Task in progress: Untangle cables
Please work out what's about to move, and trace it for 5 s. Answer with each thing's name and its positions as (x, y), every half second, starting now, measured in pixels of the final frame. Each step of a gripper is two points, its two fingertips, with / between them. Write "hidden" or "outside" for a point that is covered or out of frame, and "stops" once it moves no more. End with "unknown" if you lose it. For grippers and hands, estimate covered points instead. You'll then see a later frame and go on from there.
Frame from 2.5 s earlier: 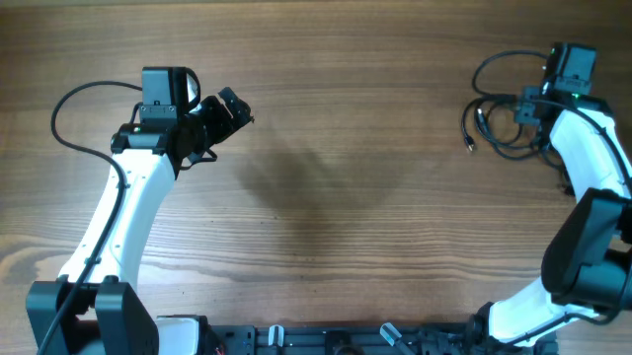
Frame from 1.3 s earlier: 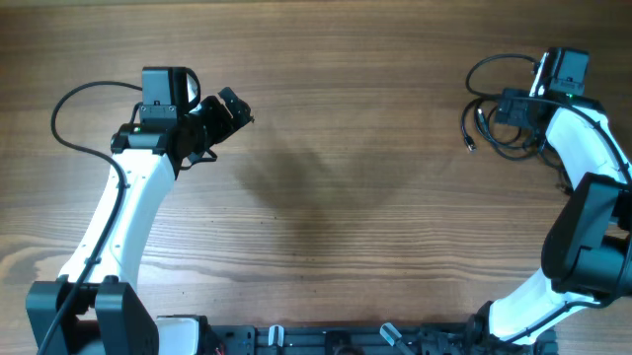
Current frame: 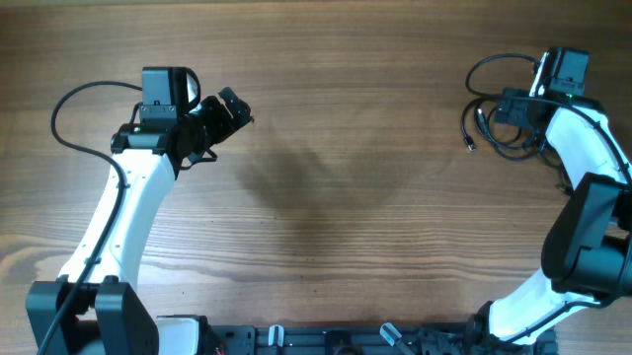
robot's right gripper: (507, 108)/(556, 117) (513, 101)/(563, 110) (573, 50)/outside (603, 82)/outside (533, 162)/(607, 172) (530, 162)/(604, 172) (524, 130)/(607, 126) (486, 170)/(564, 156) (481, 186)/(561, 176) (451, 184)/(505, 177) (451, 183)/(505, 177)

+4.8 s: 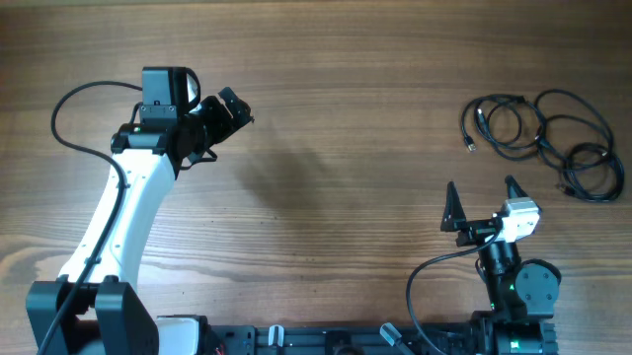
robot's left gripper: (211, 136)/(247, 109) (211, 136)/(247, 109) (211, 136)/(247, 109) (207, 129)/(243, 102) (153, 126)/(198, 113) (170, 204)/(213, 183) (168, 199)/(210, 196) (123, 182)/(178, 215) (149, 172)/(195, 187) (164, 191)/(208, 181) (166, 189)/(219, 188)

